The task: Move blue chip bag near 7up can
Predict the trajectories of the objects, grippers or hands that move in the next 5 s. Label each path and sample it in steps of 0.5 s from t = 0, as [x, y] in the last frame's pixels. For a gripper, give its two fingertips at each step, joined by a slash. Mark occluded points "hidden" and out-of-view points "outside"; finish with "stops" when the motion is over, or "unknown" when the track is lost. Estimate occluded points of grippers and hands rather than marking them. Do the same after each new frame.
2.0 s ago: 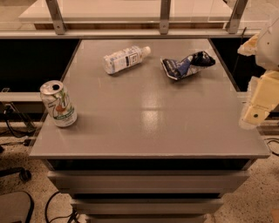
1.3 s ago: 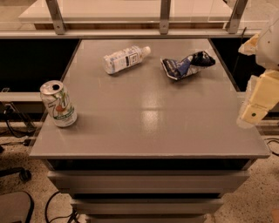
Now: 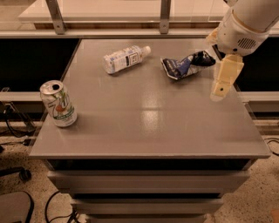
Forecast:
robot gripper: [216, 99]/[207, 40] [213, 94]/[201, 41] [207, 87]/[193, 39] [200, 83]/[186, 40] [193, 85]/[181, 45] [186, 87]/[176, 50] [181, 83]/[175, 61] [180, 73]/[176, 62] [179, 67]/[175, 60] [178, 66]/[174, 59] [175, 68]/[170, 61]

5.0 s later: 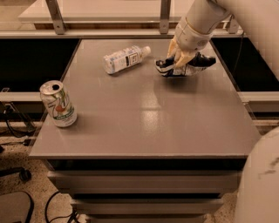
blue chip bag: [185, 65] [184, 68] [183, 70] [179, 75] [170, 83] [158, 88] [155, 88] [145, 90] [133, 98] [122, 105] [113, 110]
robot gripper: [175, 68]/[170, 61] [173, 70]/[168, 64] [172, 72]/[167, 66] [170, 78]/[164, 73] [167, 85]/[158, 81] [157, 90]/[148, 88] [155, 90]/[145, 88] [148, 93]/[137, 92] [140, 100]/[130, 101] [130, 107]/[119, 110] [123, 112]/[110, 115]

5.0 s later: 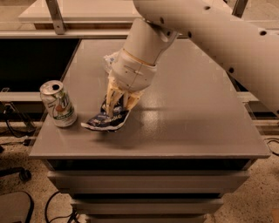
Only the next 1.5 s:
blue chip bag: [113, 110] [106, 111] [102, 110] [102, 110]
robot gripper: [123, 112]/[110, 115] [116, 113]/[103, 116] [112, 112]/[100, 115] [112, 111]/[100, 114]

